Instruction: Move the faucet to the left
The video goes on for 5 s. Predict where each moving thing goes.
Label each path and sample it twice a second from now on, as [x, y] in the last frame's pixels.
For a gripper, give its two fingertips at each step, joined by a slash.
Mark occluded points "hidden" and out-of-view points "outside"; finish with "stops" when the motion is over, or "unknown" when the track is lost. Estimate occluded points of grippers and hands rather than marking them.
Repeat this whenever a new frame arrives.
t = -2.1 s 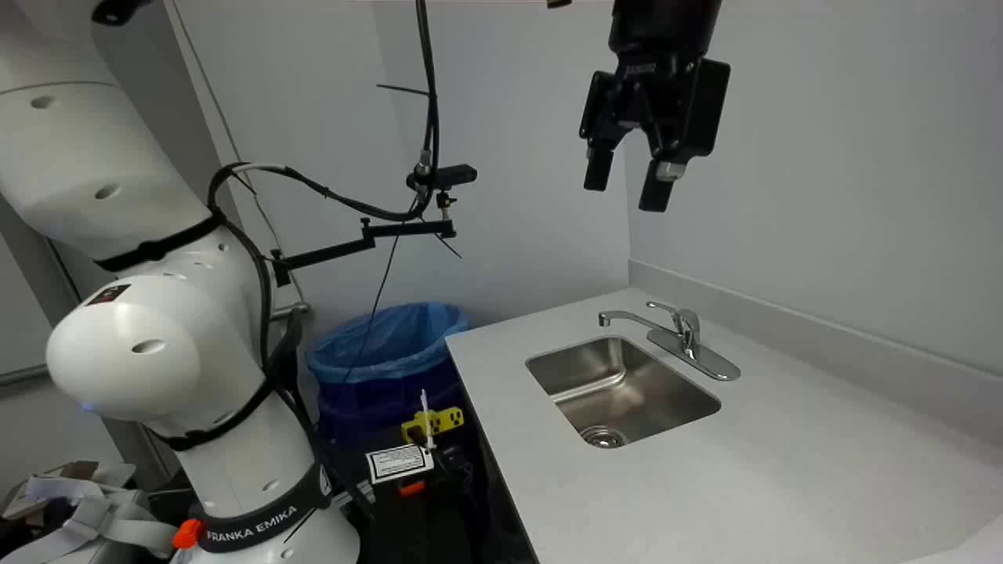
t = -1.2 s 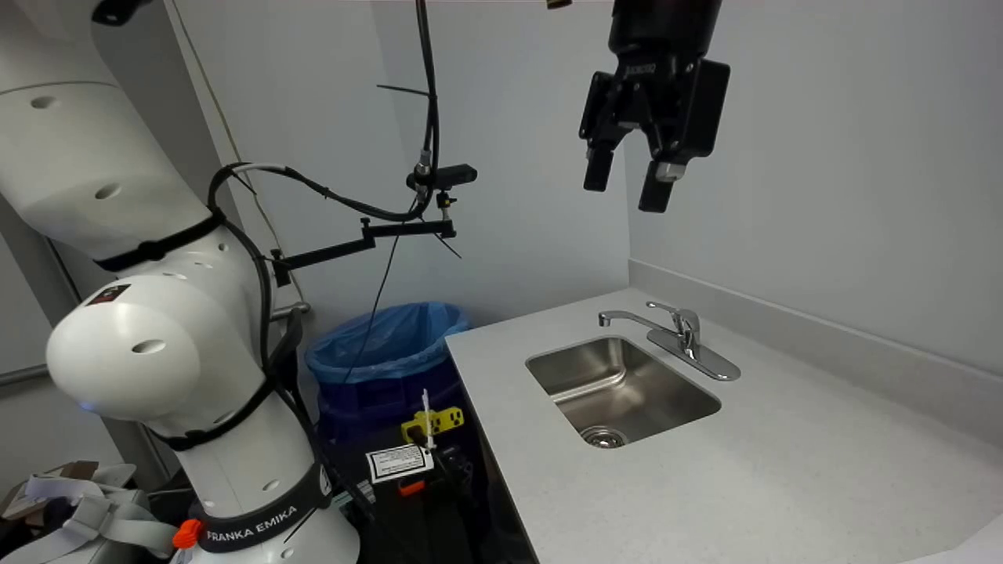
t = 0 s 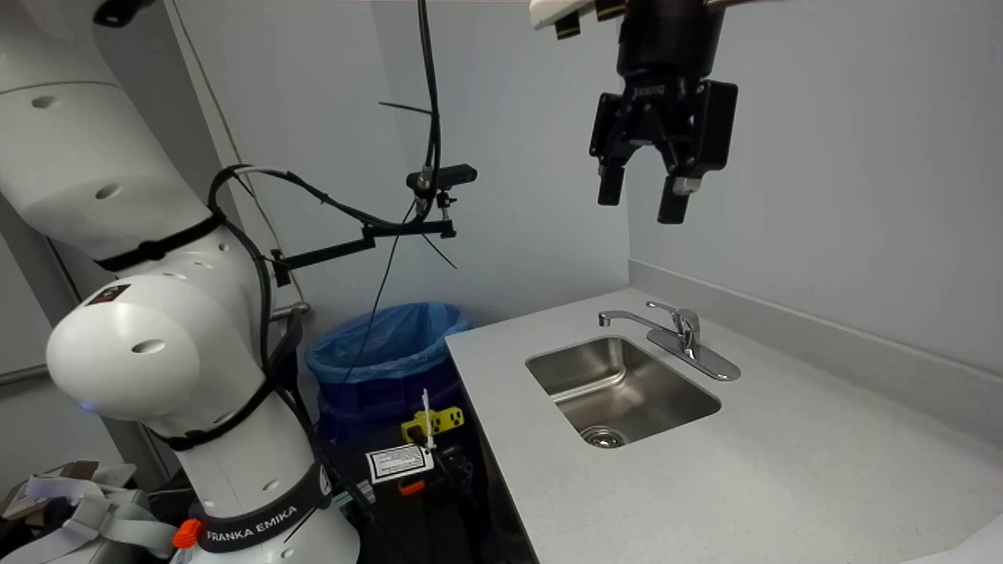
gripper: [666, 223]/[610, 206] [683, 273]/[622, 261] [675, 306]/[617, 296] [673, 311]/[615, 301] [673, 310]/[616, 300] [656, 299]/[605, 291] [678, 314]/[626, 305] [672, 329]/[623, 319] [669, 329]/[622, 319] [682, 329]/[634, 317] [681, 337]/[636, 324]

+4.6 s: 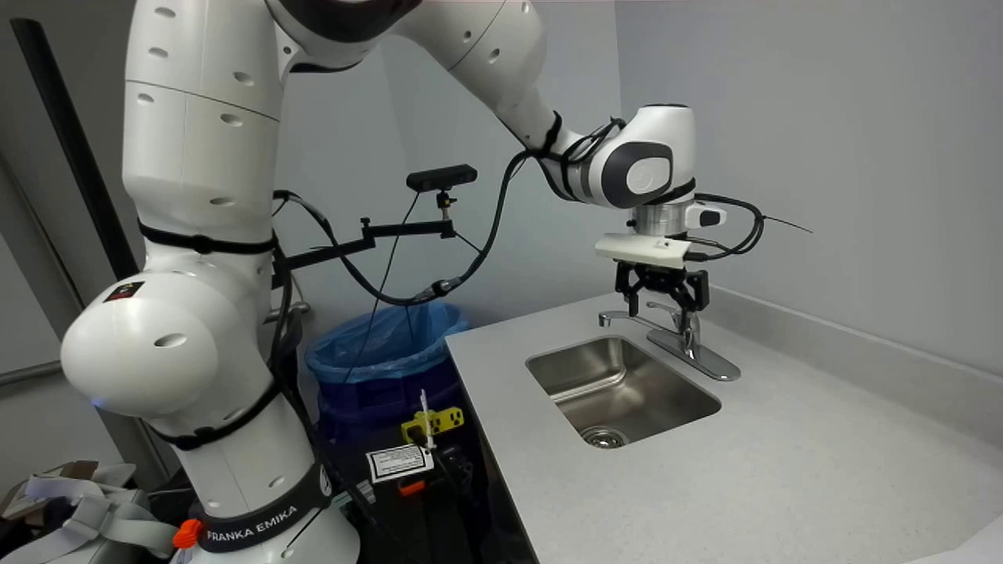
chrome faucet spout: [636, 321] [636, 321] [636, 321] [636, 321] [634, 319] [633, 317] [632, 314] [635, 309] [639, 305] stops
gripper: [683, 328]/[636, 316] [681, 340]/[636, 326] [660, 341]/[634, 332] [641, 331]/[639, 331] [639, 331]/[639, 331] [629, 326]/[629, 326] [613, 320]/[613, 320] [615, 312]/[615, 312] [619, 309]/[618, 309] [620, 305]/[620, 306] [624, 300]/[624, 300]

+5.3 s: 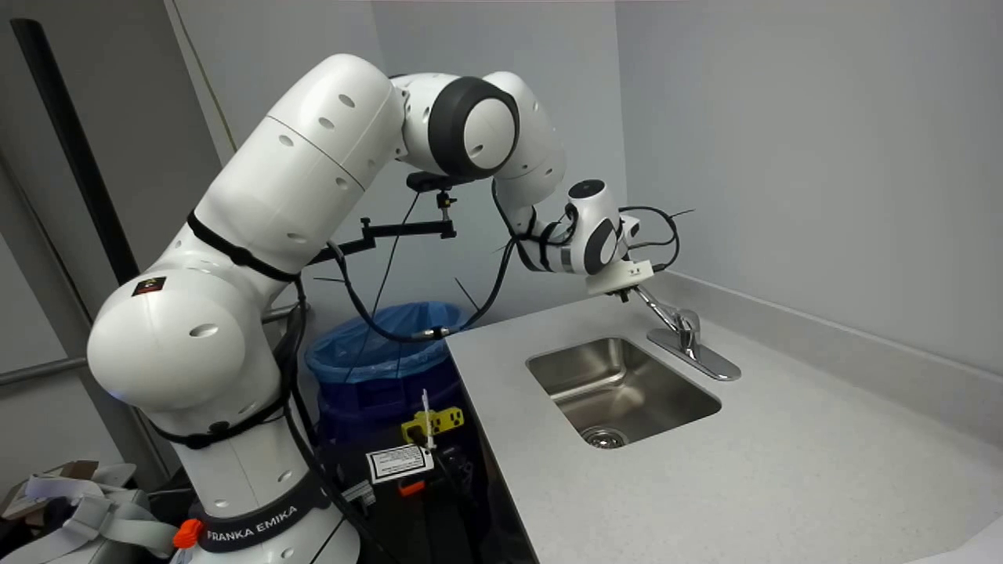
gripper: [625, 299]/[625, 299] [625, 298]/[625, 298] [628, 301]/[628, 301] [613, 304]/[612, 304] [595, 304]/[595, 304] [607, 292]/[606, 292] [601, 290]/[601, 290] [588, 284]/[588, 284] [604, 275]/[589, 271] [621, 271]/[584, 262] [626, 266]/[587, 258]

